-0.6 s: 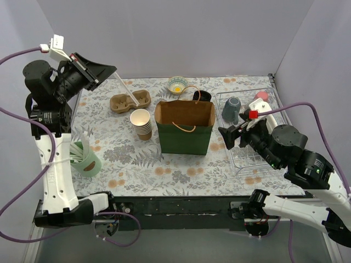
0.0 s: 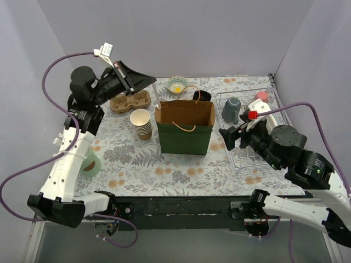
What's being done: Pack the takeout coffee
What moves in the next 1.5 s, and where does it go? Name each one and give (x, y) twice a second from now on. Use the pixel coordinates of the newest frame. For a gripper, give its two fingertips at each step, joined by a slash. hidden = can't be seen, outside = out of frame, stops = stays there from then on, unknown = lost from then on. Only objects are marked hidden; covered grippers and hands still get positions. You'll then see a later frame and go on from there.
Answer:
white wrapped straw: (156, 95) (168, 106) hidden hidden
robot's left gripper: (154, 78)/(155, 77) (159, 87)/(161, 87) (147, 98)/(162, 93) (137, 116)/(150, 120)
robot's right gripper: (219, 128)/(239, 116) (226, 130)/(246, 118) (218, 130)/(238, 120) (209, 130)/(228, 127)

